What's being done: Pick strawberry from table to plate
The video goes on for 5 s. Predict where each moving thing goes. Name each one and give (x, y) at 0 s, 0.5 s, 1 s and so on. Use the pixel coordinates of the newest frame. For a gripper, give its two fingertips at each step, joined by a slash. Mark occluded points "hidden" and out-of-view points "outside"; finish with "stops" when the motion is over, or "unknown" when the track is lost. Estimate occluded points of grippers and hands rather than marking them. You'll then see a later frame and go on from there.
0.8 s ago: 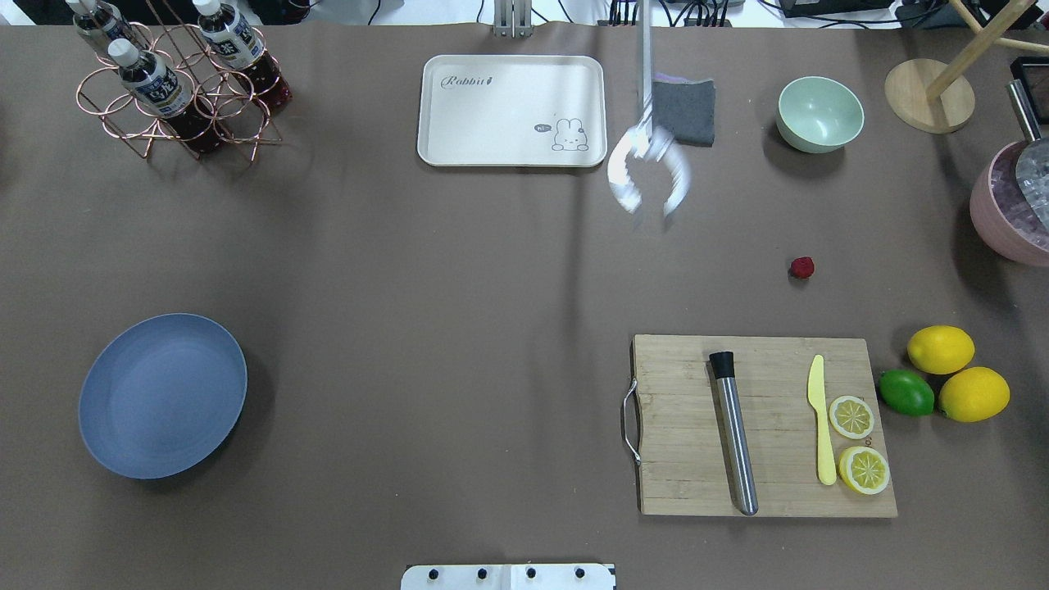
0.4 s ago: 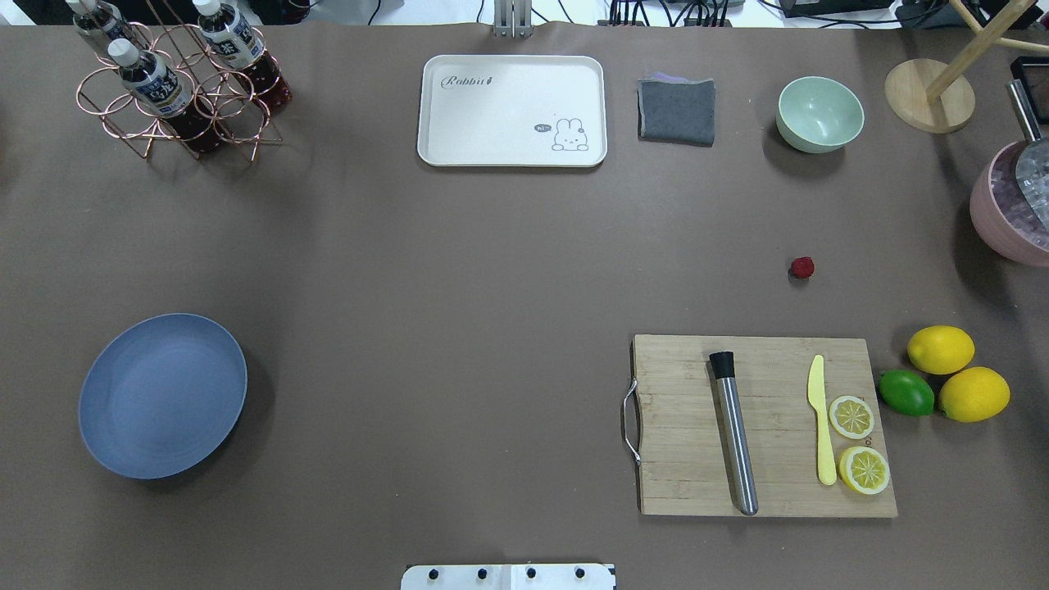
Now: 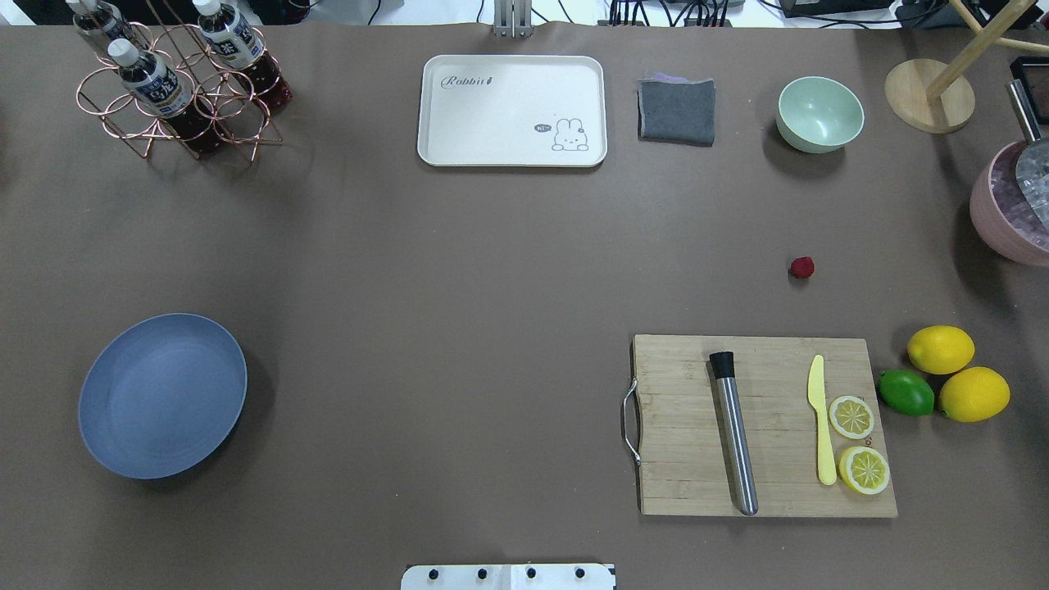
blue plate: (162, 395) (162, 395) (162, 395) (162, 396) (167, 395) (269, 344) (369, 319) (465, 339) (501, 348) (509, 352) (516, 356)
robot's left gripper: outside outside (17, 317)/(68, 325) (63, 378)/(105, 385) (98, 388)/(102, 389) (167, 358)/(169, 358) (329, 326)/(331, 326) (416, 356)/(418, 356) (435, 365)/(437, 364) (435, 365)/(443, 363) (410, 367)/(460, 352)
robot's right gripper: outside outside outside outside outside (967, 168)/(1020, 161) (867, 172)/(920, 165) (804, 209)/(856, 203) (779, 244)/(830, 235) (778, 264)/(818, 257) (784, 271)/(802, 268)

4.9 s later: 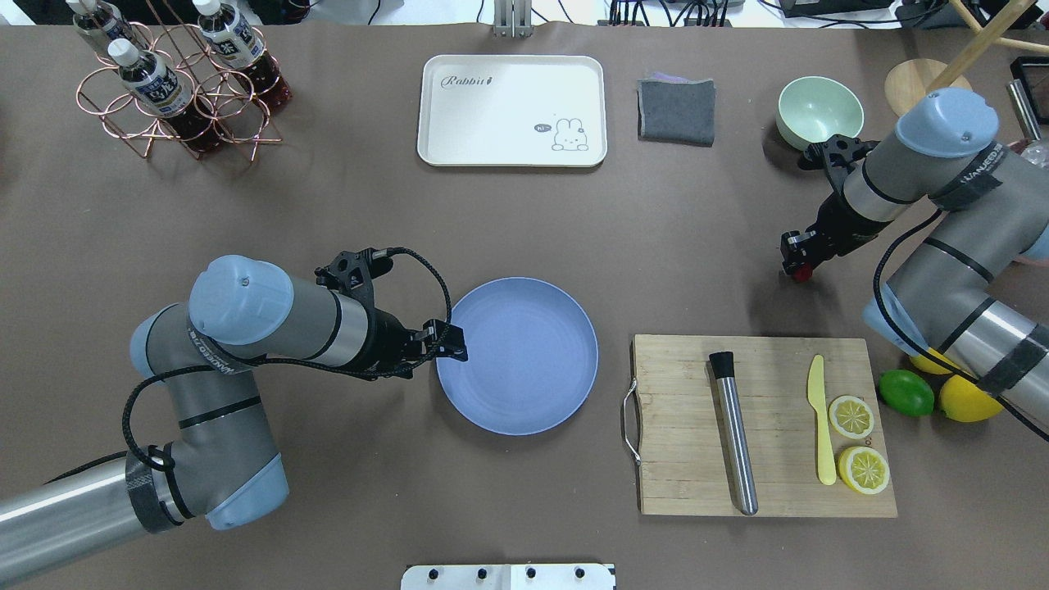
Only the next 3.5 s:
red strawberry: (802, 267) (708, 260) (615, 304) (537, 347) (528, 351) stops
robot's left gripper: (414, 367)/(458, 354) (405, 354)/(455, 338) (347, 296)/(396, 282) (308, 272)/(357, 260) (252, 254)/(301, 244) (86, 225)/(140, 230) outside outside
robot's right gripper: (786, 270)/(804, 267) (713, 256)/(731, 254) (557, 313)/(577, 314) (514, 344)/(544, 345) (576, 263)/(636, 269) (841, 204)/(898, 197) outside outside

